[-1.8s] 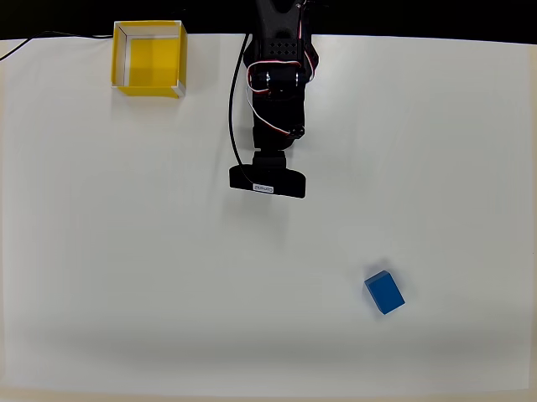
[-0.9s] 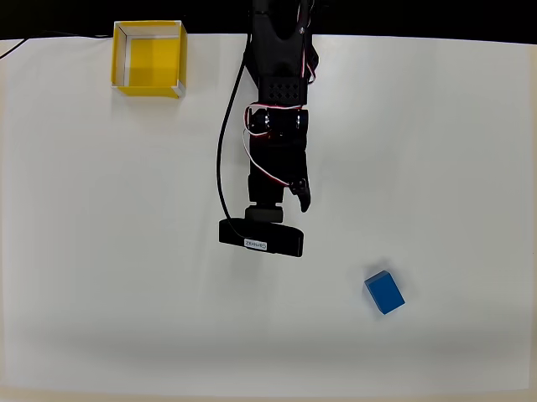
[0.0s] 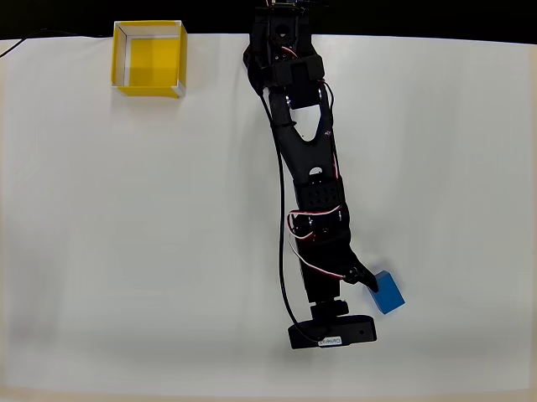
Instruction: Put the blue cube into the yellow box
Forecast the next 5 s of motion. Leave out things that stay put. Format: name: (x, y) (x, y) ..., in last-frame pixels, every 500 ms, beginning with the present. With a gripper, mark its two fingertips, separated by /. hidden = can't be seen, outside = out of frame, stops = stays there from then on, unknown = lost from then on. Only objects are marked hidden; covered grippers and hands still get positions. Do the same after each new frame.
blue cube: (385, 292) (385, 292) (385, 292) (383, 292) (368, 301) (332, 311) (214, 305) (96, 202) (89, 91) (118, 54) (131, 47)
gripper: (328, 307)/(371, 297) (359, 314)/(401, 300) (368, 312)/(408, 297) (369, 307)/(397, 297) (366, 309)/(386, 300) (326, 330)/(349, 323) (192, 319)/(218, 327) (69, 183)/(85, 206) (92, 74)/(95, 99) (122, 44)/(119, 68) (134, 37)/(129, 60)

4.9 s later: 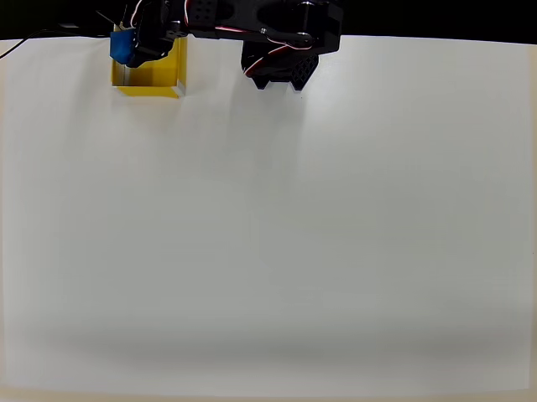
blue cube: (128, 47) (140, 50) (149, 54) (159, 60) stops
gripper: (133, 37)/(128, 60) (147, 40)/(141, 62) (157, 45)/(152, 67) (156, 45)/(151, 74) (142, 26)/(141, 35) (156, 67)/(156, 67) (226, 152)/(226, 152) (268, 157)/(268, 157) (271, 149)/(271, 149) stops

